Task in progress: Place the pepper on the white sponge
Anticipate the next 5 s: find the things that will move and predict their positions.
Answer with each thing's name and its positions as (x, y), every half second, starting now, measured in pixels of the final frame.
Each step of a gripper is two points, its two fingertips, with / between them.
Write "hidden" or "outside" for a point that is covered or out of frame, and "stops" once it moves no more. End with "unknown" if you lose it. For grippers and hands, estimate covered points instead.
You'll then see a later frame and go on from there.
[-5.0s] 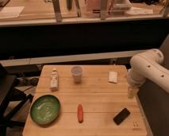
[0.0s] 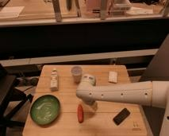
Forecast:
red pepper: (80, 114) (81, 113) (82, 113) (83, 112) (84, 112) (84, 111) (85, 111) (86, 110) (87, 110) (88, 109) (89, 109)
robot's right gripper: (96, 110)/(82, 97) (94, 111)/(80, 100) (93, 112)/(79, 101) (92, 113)/(78, 103) (92, 114)/(78, 103) (90, 114)/(78, 105) (87, 110)/(82, 106) (88, 109)/(84, 106) (89, 107)/(86, 105) (92, 106)/(90, 104) (95, 104)/(94, 103)

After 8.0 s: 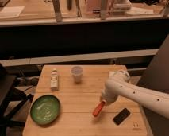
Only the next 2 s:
red pepper: (99, 108) (102, 111) (103, 111) (109, 103) (116, 96)
robot's right gripper: (105, 104)/(103, 102) (107, 106)/(105, 104) (108, 105)/(106, 104) (115, 98)/(113, 97) (121, 92)/(120, 91)

